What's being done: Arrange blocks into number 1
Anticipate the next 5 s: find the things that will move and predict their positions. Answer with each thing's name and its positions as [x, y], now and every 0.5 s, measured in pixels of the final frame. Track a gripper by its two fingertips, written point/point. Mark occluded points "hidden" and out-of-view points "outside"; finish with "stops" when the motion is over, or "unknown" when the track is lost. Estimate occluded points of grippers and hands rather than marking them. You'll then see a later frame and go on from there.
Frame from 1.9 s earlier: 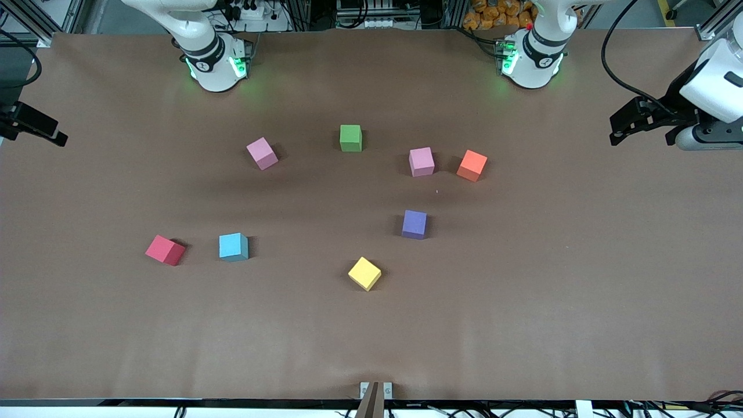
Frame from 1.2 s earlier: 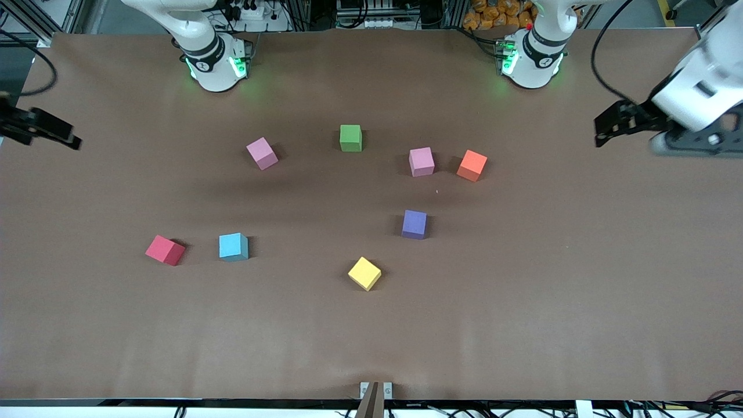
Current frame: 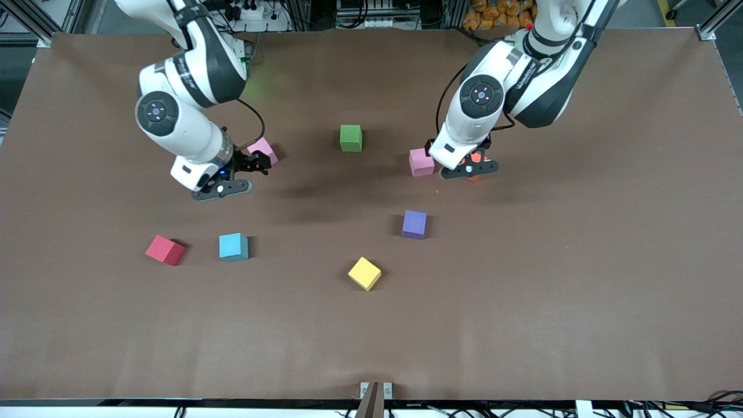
green block: [351, 138] [351, 138] [351, 138] [351, 138] [350, 140] [349, 151] [342, 173] [338, 190] stops
pink block: [421, 161] [421, 161] [421, 161] [421, 161] hidden hidden hidden hidden [420, 169] [403, 163] [376, 159]
robot's left gripper: [437, 157]/[470, 151] [431, 162]/[457, 147] [413, 159]/[441, 149] [406, 161]/[434, 154] [405, 165]/[432, 158] [406, 168]/[431, 161] [413, 169]/[430, 164] [411, 174]/[429, 170] [410, 172]/[428, 169] [392, 165]/[411, 164] [353, 155]/[371, 153]
robot's right gripper: [233, 179]/[265, 171] [258, 163]/[289, 157] [314, 144]/[342, 140] [333, 134]/[360, 129] [336, 136]/[360, 133] [341, 144]/[357, 142] [322, 178]/[339, 176] [330, 191]/[347, 189] [325, 194]/[351, 192] [286, 198]/[317, 198] [229, 225]/[260, 225]

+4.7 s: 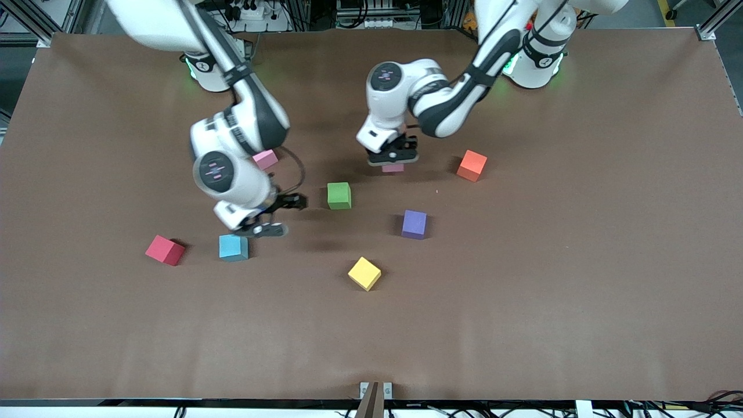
pink block: [392, 159] [369, 159] [346, 159] [342, 166] [341, 170] hidden hidden [340, 178] [340, 178] hidden [340, 178]
light blue block: [233, 246] [233, 246] [233, 246] [233, 246] [233, 246] [232, 246] [227, 246] [223, 229] [229, 204] [260, 182] [289, 152]
robot's left gripper: [380, 161]/[399, 159] [347, 154]/[365, 152] [333, 158]/[351, 157] [333, 171]/[351, 169] [331, 174]/[349, 173] [331, 178]/[349, 177] [330, 181]/[348, 180] [325, 179]/[353, 178] [320, 176]/[349, 174] [342, 192]/[374, 187] [404, 231]/[438, 230]
robot's right gripper: [266, 208]/[298, 207] [215, 233]/[246, 232] [206, 251]/[237, 249] [211, 255]/[241, 253] [217, 251]/[247, 249] [224, 249]/[242, 247] [218, 248]/[236, 246] [215, 231]/[233, 229] [220, 206]/[239, 203] [251, 181]/[270, 179] [282, 154]/[301, 153]

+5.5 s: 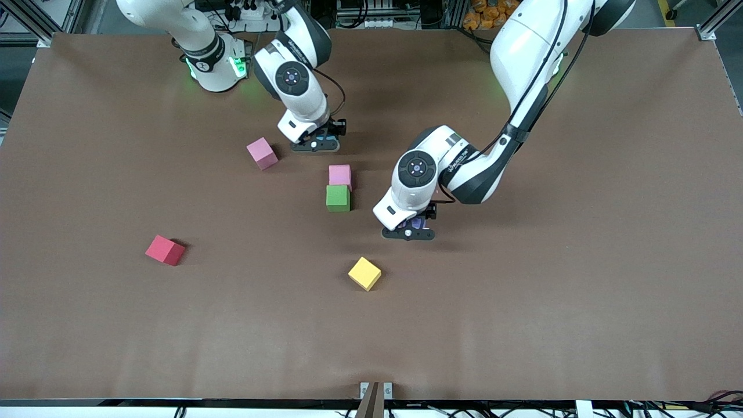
light blue block: [325, 138] [336, 146] [339, 155] [338, 160] stops
purple block: [414, 224] [414, 224] [414, 224] [414, 224] [415, 224] [412, 214] [393, 177] [357, 125] [346, 123] [342, 133] [340, 138]
robot's left gripper: [389, 217]/[420, 218] [396, 219]/[428, 221] [401, 220]/[432, 222] [401, 220]/[429, 222] [406, 221]/[425, 223] [403, 220]/[422, 220] [379, 174]/[397, 172] [345, 112]/[362, 109] [336, 114]/[353, 112] [333, 130]/[349, 128] [332, 133]/[349, 131]
robot's right gripper: [319, 138]/[336, 137] [329, 148]/[346, 147] [335, 158]/[352, 157] [331, 163]/[348, 162] [324, 169]/[350, 168] [294, 168]/[324, 166] [217, 193]/[248, 194] [170, 214]/[199, 222] [135, 241]/[157, 260] [140, 247]/[162, 266] [145, 246]/[168, 261]

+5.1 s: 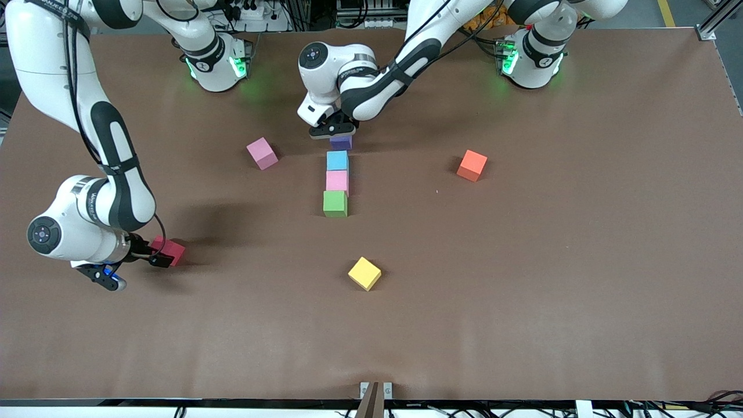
red block: [165, 250] [165, 250] [166, 250] [170, 249] [174, 248] [193, 243] [240, 241] [295, 238] [326, 229] [334, 225] [337, 223]
robot's left gripper: [332, 134]/[348, 132] [330, 137]/[347, 135] [330, 141]/[347, 139] [327, 144]/[349, 142] [319, 140]/[348, 138] [333, 157]/[365, 150] [410, 223]/[444, 211] [496, 254]/[533, 242] [553, 251]/[592, 240] [564, 201]/[607, 195] [596, 149]/[644, 143]
robot's right gripper: [146, 245]/[170, 259] [155, 247]/[171, 256] [157, 249]/[174, 258] [156, 248]/[174, 256] [162, 246]/[180, 254] [178, 242]/[197, 248] [232, 241]/[252, 244] [286, 237]/[307, 237] [316, 227]/[337, 227] [322, 227]/[343, 226] [325, 225]/[347, 223]

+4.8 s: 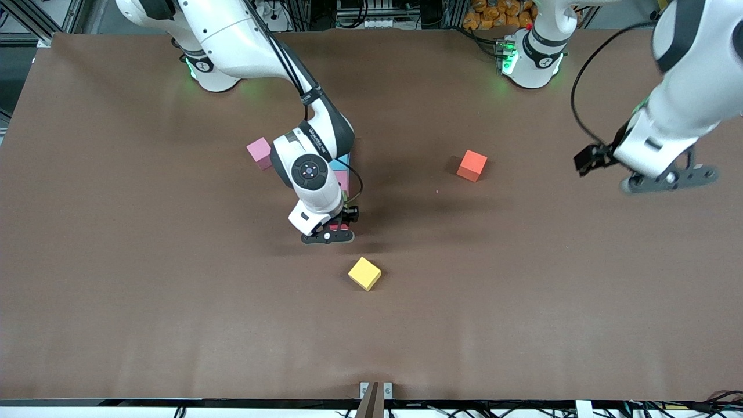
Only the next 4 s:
robot's left gripper: [582, 172]/[628, 166] [604, 137]/[654, 134] [607, 131]/[660, 135] [613, 133]/[665, 137] [619, 131]/[672, 134] stops
robot's right gripper: [325, 225]/[347, 223] [325, 224]/[347, 223] [321, 222]/[352, 220] [293, 230]/[326, 222] [199, 213]/[239, 203] [80, 176]/[122, 180] [36, 152]/[78, 160] stops

